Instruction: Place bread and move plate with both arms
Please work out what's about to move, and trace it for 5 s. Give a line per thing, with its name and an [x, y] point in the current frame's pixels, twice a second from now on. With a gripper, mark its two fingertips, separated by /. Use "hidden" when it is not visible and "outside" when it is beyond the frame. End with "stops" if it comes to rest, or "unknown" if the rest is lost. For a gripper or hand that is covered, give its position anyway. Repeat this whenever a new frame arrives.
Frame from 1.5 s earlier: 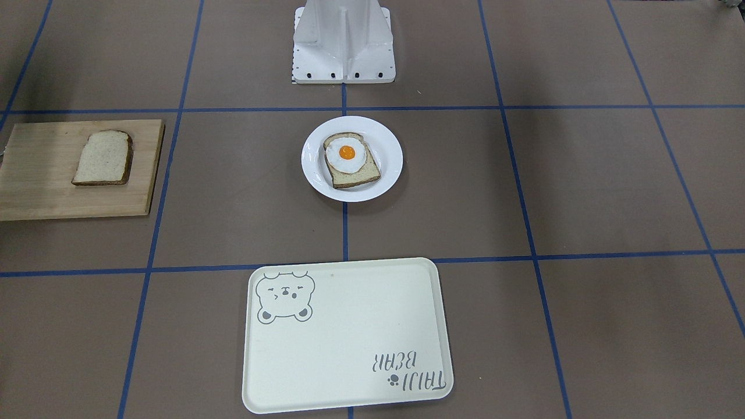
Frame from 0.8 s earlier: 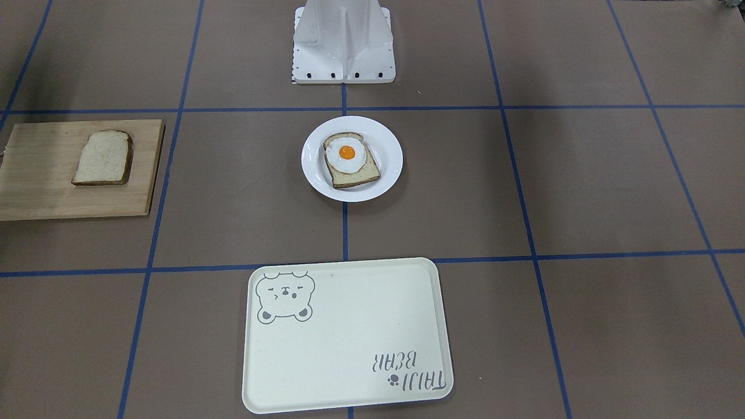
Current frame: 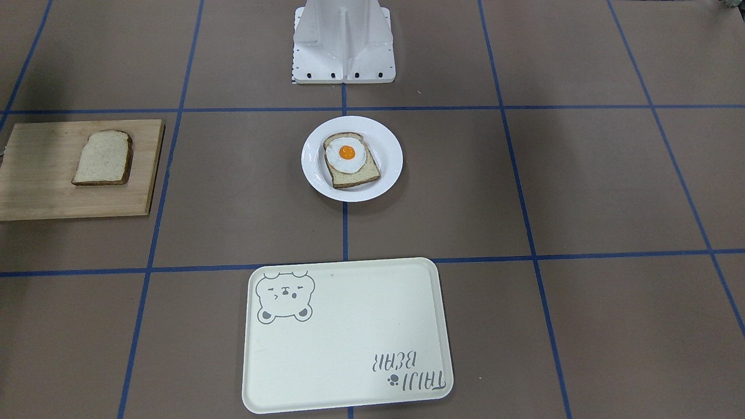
plain bread slice: [104, 158] [104, 158] [104, 158] [104, 158] [104, 158] [105, 158] [106, 157] [105, 153] [105, 150] [114, 154] [143, 161]
robot's right gripper: outside outside [72, 168]/[34, 172] [80, 167]/[56, 171] [88, 169]/[72, 173] [95, 169]/[82, 171] [95, 169]/[91, 170] [97, 162]/[95, 163] [87, 154]/[87, 154] [78, 150]/[77, 151] [111, 166]/[111, 167]

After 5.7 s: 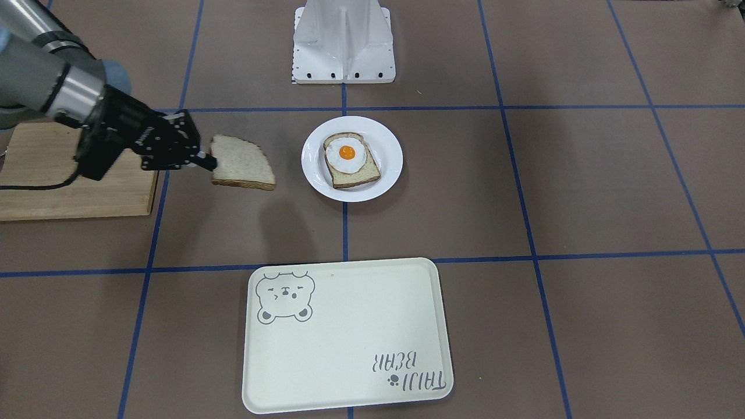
plain bread slice: [242, 163] [348, 137] [360, 140] [357, 147] [353, 154] stops
robot's left gripper: outside outside outside outside outside outside outside [725, 170]/[678, 152] [587, 162]/[555, 142] [479, 153]/[451, 135] [420, 141]/[398, 129]
robot's right gripper: [252, 159]/[251, 160] [337, 131]/[336, 132] [340, 141]/[339, 142] [334, 154]/[333, 155] [332, 161]/[331, 161] [308, 181]/[283, 194] [175, 232]/[129, 244] outside outside outside outside

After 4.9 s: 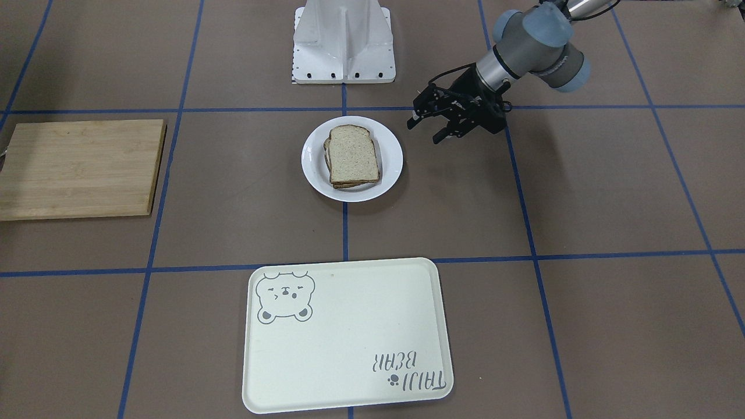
robot's left gripper: [431, 142]/[405, 127] [398, 143]/[389, 138] [393, 142]/[385, 138] [403, 142]/[392, 137] [402, 145]/[393, 140] [400, 149]/[392, 145] [401, 151]/[394, 148] [399, 153]/[391, 150] [392, 156]/[384, 153] [389, 155]/[382, 152] [381, 152]/[376, 150]

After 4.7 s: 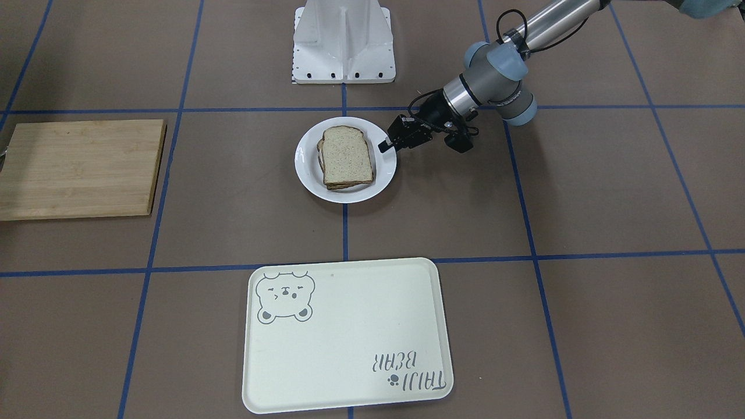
plain bread slice: [346, 156] [343, 157] [341, 158] [339, 160] [342, 181] [353, 235] [364, 289] [368, 327] [356, 333] stops
white round plate: [346, 159] [342, 160] [340, 161] [338, 162] [342, 183] [353, 236] [364, 289] [368, 327] [356, 332] stops
bread slice with fried egg: [345, 162] [340, 163] [339, 164] [337, 165] [341, 186] [351, 239] [362, 292] [365, 330] [354, 336] [349, 337] [348, 336]
robot's left gripper: [386, 154]/[379, 151] [380, 152]/[376, 151] [379, 151]/[377, 150] [374, 145]/[373, 144] [377, 153]/[376, 153] [382, 187]/[381, 187] [393, 256]/[393, 257] [397, 291]/[396, 291] [381, 290]/[379, 291] [381, 265]/[361, 268] [415, 216]/[378, 216]

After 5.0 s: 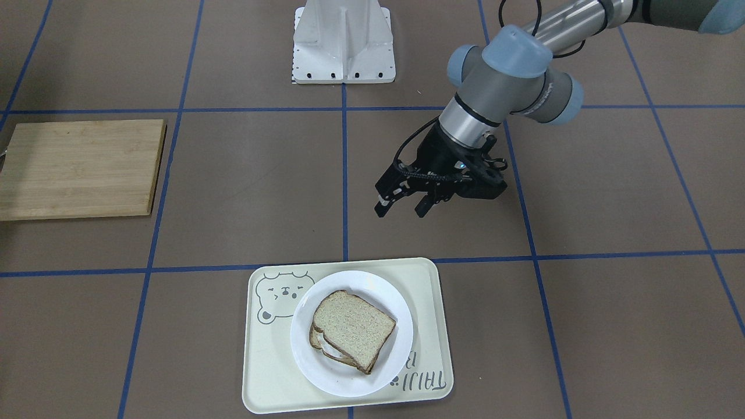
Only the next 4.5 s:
robot's left gripper: [416, 216]/[379, 215] [508, 206]/[464, 193] [657, 211]/[605, 196] outside/[738, 161] outside outside outside outside stops

